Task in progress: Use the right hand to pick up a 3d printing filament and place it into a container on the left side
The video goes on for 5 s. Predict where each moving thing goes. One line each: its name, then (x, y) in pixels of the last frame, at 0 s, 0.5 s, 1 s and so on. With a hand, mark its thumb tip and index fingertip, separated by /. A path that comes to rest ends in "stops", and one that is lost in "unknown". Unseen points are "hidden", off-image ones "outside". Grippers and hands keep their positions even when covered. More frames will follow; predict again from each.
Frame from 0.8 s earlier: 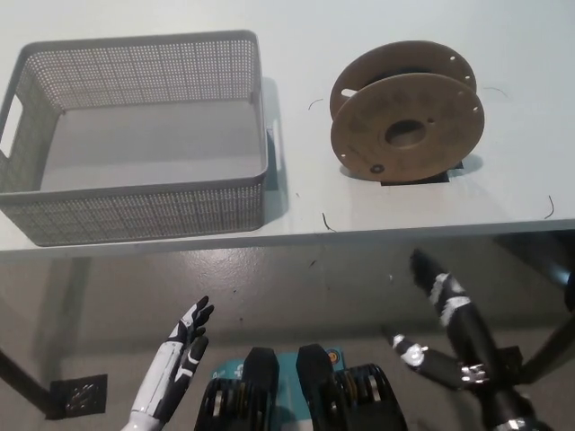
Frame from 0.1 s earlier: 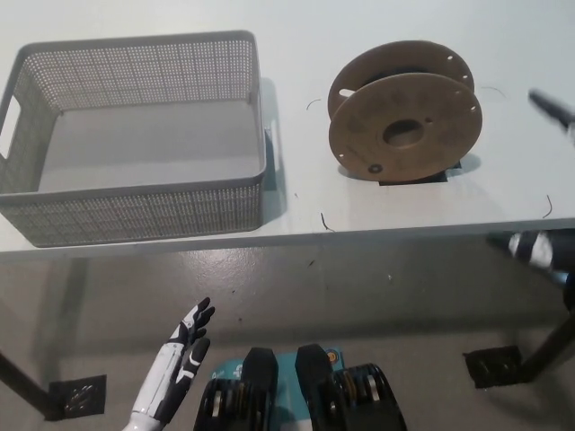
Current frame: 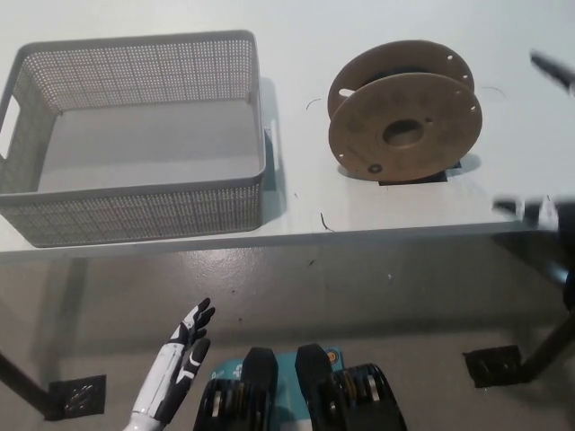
brown cardboard filament spool: (407, 111) (407, 111) (407, 111) (407, 111) (407, 111) (410, 111) (406, 107) (403, 99) (405, 105) (411, 108) (369, 65)
left robot hand: (208, 340)/(208, 300) (208, 342)/(209, 302) (210, 346)/(212, 306) (226, 357)/(215, 313) (233, 362)/(216, 316) (229, 363)/(214, 318) (228, 361)/(212, 316) (228, 355)/(211, 310) stops
right robot hand: (495, 206)/(532, 56) (473, 104)/(508, 16) (465, 36)/(473, 0) (444, 21)/(422, 0) (408, 49)/(393, 4) (414, 95)/(402, 40) (415, 106)/(405, 56) (402, 84)/(414, 38) (418, 76)/(434, 60) (447, 88)/(424, 111) (416, 53)/(381, 82)

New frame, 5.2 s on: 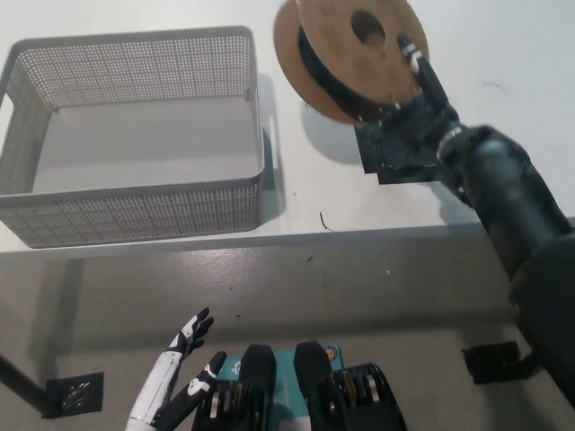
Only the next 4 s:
brown cardboard filament spool: (351, 48) (266, 19) (144, 66) (114, 127) (130, 149) stops
left robot hand: (223, 353)/(208, 310) (223, 351)/(209, 307) (225, 349)/(212, 304) (231, 348)/(217, 302) (232, 343)/(218, 297) (230, 344)/(218, 299) (228, 348)/(217, 305) (225, 348)/(217, 308) (225, 349)/(217, 311)
right robot hand: (401, 38)/(364, 67) (317, 6)/(288, 20) (165, 22)/(182, 20) (119, 59)/(156, 20) (152, 4)/(182, 1) outside (332, 22)/(372, 1) (357, 176)/(388, 45) (353, 260)/(386, 121)

